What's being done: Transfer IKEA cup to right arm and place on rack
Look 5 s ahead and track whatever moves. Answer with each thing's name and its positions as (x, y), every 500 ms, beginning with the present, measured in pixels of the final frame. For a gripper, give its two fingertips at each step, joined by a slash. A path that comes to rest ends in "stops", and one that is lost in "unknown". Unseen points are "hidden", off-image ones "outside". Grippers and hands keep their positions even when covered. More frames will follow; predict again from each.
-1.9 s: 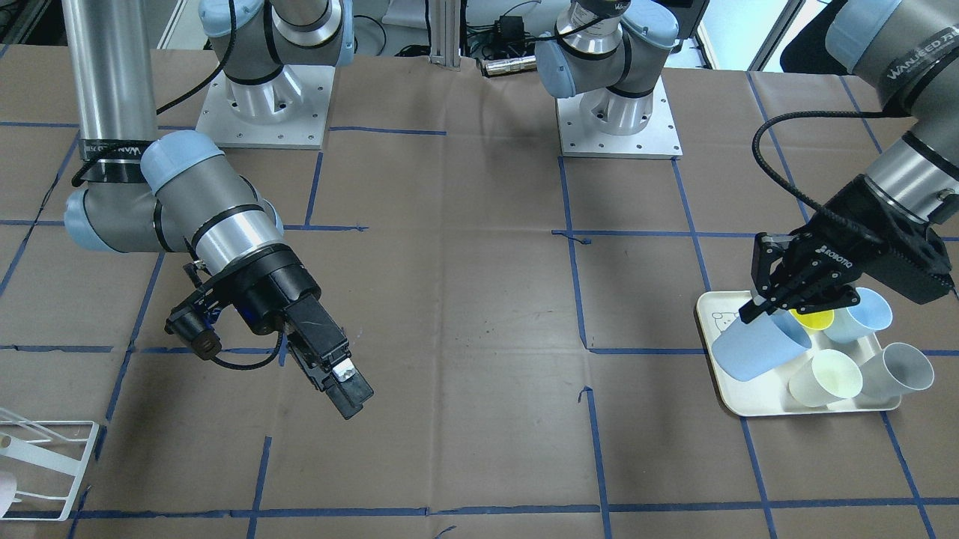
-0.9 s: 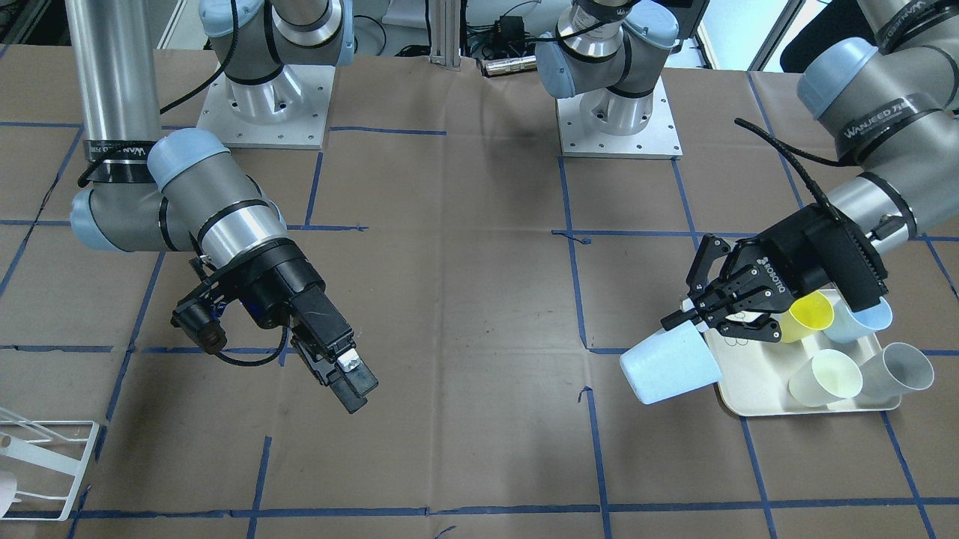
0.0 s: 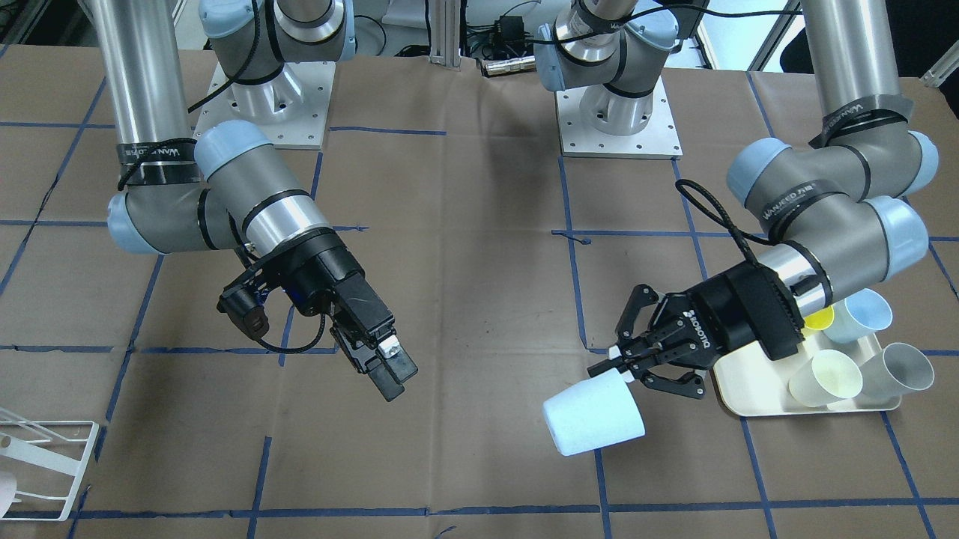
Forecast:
light blue plastic cup: (593, 413) (554, 349) (524, 298) (517, 281) (514, 278) (514, 284) stops
robot's left gripper: (591, 379)/(590, 376) (545, 332)/(544, 330) (517, 252)/(516, 250) (509, 237)/(508, 235) (519, 262)/(518, 260) (518, 264)/(517, 262) (515, 262)/(514, 260) stops
robot's right gripper: (408, 380)/(398, 396) (411, 372)/(400, 395) (399, 398)/(393, 417) (409, 392)/(411, 408) (402, 343)/(405, 365) (426, 291)/(434, 314) (447, 284)/(454, 309) (464, 294)/(469, 316) (473, 289)/(476, 312) (483, 300)/(486, 324) (486, 305)/(488, 327)

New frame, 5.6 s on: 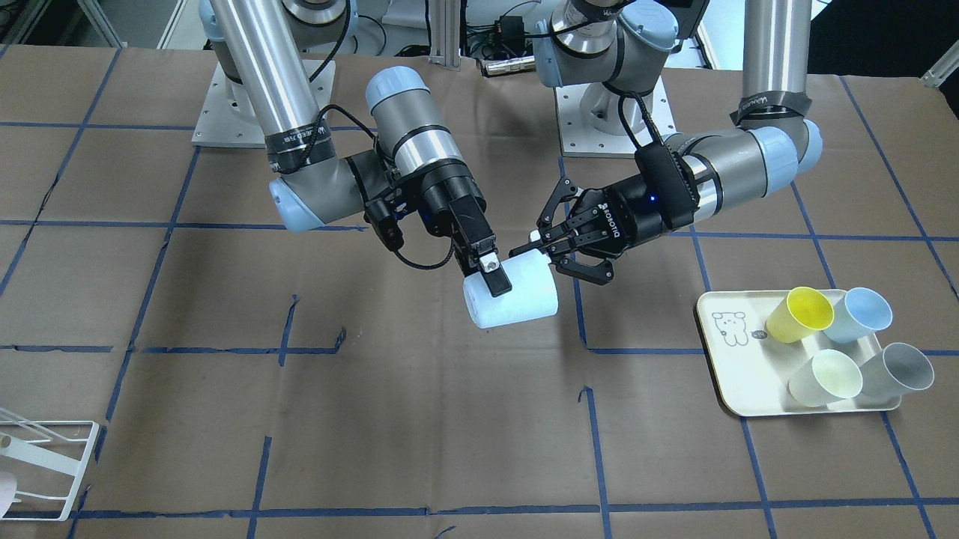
light blue plastic cup: (511, 290) (509, 290) (508, 289) (510, 290) (512, 289) (514, 288) (482, 292) (414, 312) (298, 344) (161, 359) (52, 363)
robot's left gripper: (510, 260)/(509, 258) (509, 259)/(508, 257) (508, 259)/(508, 257) (508, 259)/(508, 257) (511, 264)/(506, 250) (543, 292)/(514, 228) (612, 320)/(570, 254) (681, 360)/(633, 313) (704, 385)/(654, 362) (693, 379)/(636, 371) (692, 337)/(631, 337)
robot's right gripper: (501, 296)/(500, 318) (510, 289)/(508, 313) (508, 291)/(507, 313) (513, 298)/(511, 315) (521, 294)/(518, 311) (518, 296)/(515, 313) (502, 296)/(500, 314) (421, 318)/(418, 341) (317, 353)/(293, 380) (189, 370)/(140, 395) (43, 362)/outside

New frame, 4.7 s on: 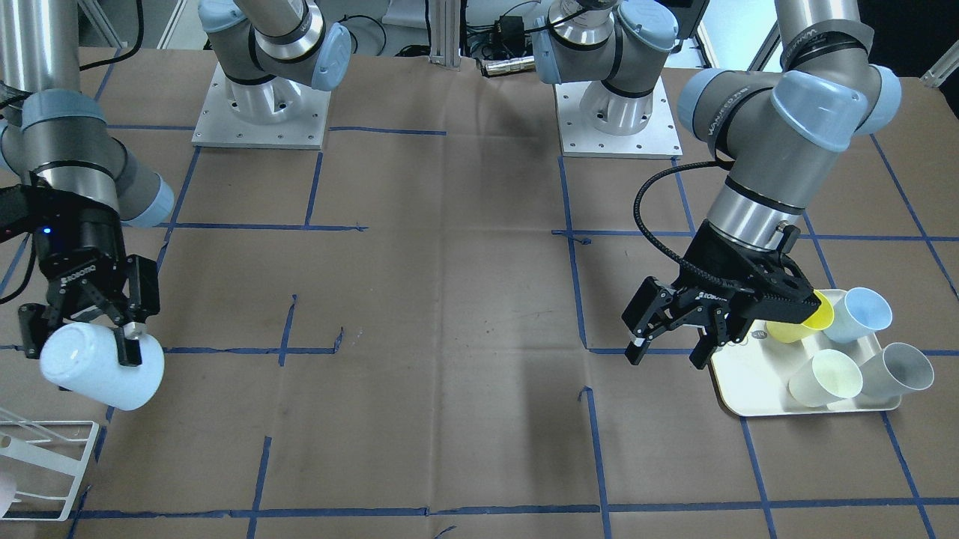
light blue plastic cup: (102, 365) (14, 361) hidden hidden hidden hidden hidden hidden hidden hidden hidden
robot's left gripper: (692, 365)/(633, 361) (696, 309)/(633, 310) (716, 235)/(650, 241) (721, 210)/(654, 219) (711, 214)/(643, 222) (704, 212)/(636, 216) stops
robot's right gripper: (127, 368)/(73, 392) outside outside outside outside outside outside outside outside outside outside

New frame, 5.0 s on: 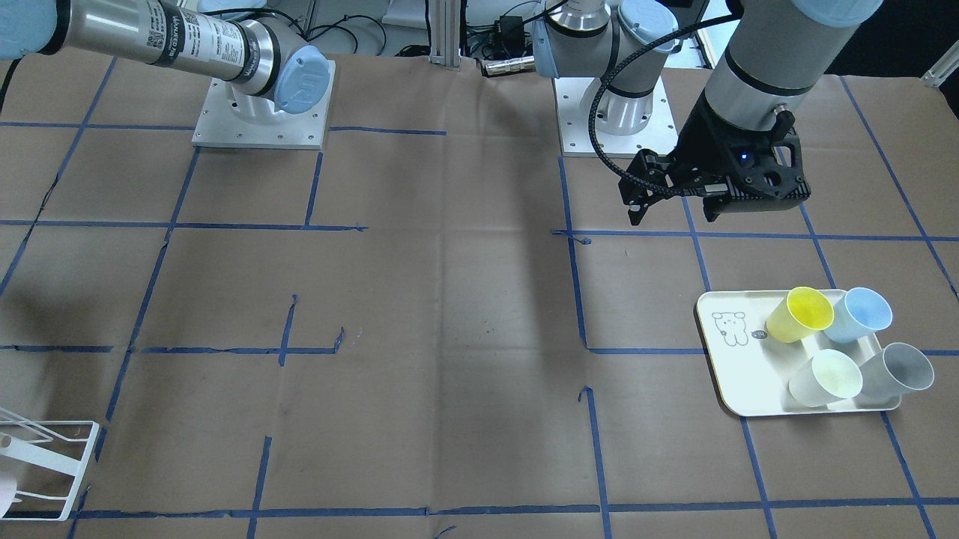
robot's right gripper: outside outside outside outside outside outside outside (47, 266)/outside (90, 203)/(34, 222) (72, 202)/(4, 216) (177, 202)/(96, 213)

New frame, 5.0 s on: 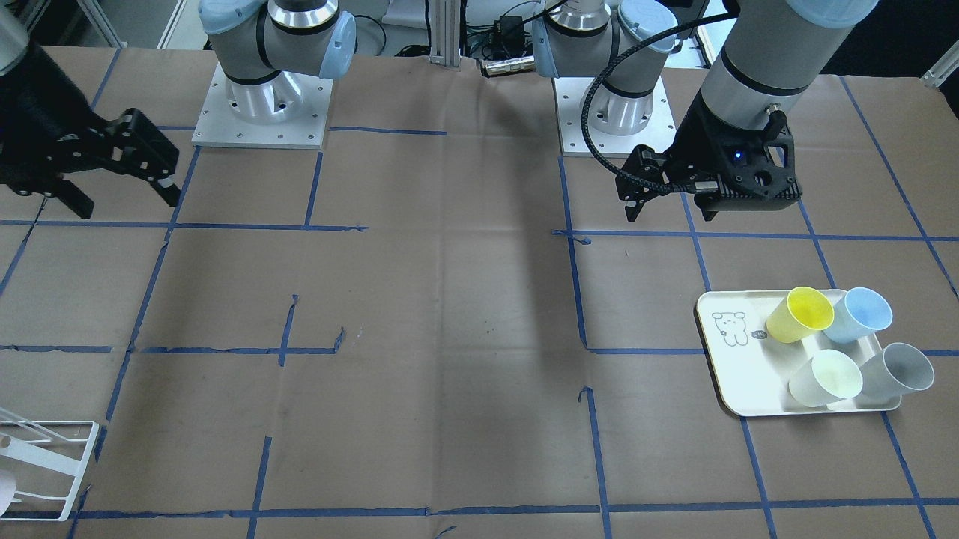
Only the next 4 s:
robot's right gripper: (177, 202)/(96, 213) (291, 177)/(213, 196) (337, 157)/(264, 177) (314, 154)/(240, 156) (299, 149)/(227, 147) stops

